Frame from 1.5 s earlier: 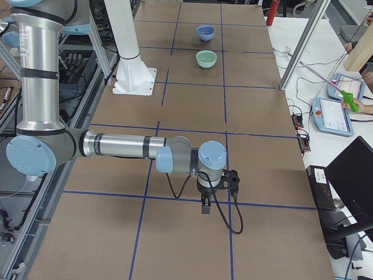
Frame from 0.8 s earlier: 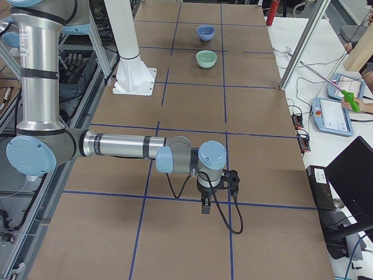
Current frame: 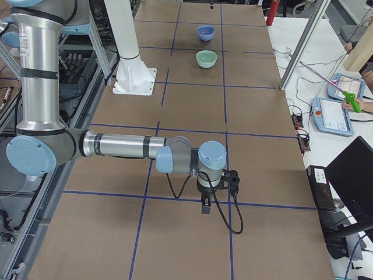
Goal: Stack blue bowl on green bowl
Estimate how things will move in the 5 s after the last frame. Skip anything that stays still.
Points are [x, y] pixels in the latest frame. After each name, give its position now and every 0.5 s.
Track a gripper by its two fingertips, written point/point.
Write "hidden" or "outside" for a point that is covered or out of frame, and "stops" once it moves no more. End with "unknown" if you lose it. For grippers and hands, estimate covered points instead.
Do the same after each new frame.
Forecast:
blue bowl: [206, 33] [206, 33] [206, 33] [207, 30] [208, 25] [209, 19] [212, 15] [215, 13] [212, 34] [211, 39] [210, 44]
right gripper: [212, 9]/[211, 5] [209, 17]/[209, 14] [207, 26]/[207, 23] [207, 27]/[206, 24] [208, 21]/[208, 19] [209, 16]/[209, 14] [211, 11]/[211, 9] [213, 9]/[212, 7] [209, 30]/[208, 27] [208, 35]/[207, 33] [207, 40]/[206, 38]

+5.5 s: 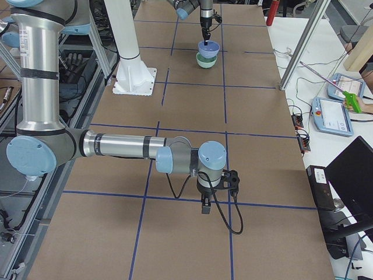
blue bowl: [209, 49] [207, 53] [206, 57] stops
right gripper: [206, 45]/[205, 43] [206, 45]/[204, 42] [207, 44]/[204, 39] [216, 25]/[212, 20] [223, 9]/[220, 4] outside outside outside outside outside outside

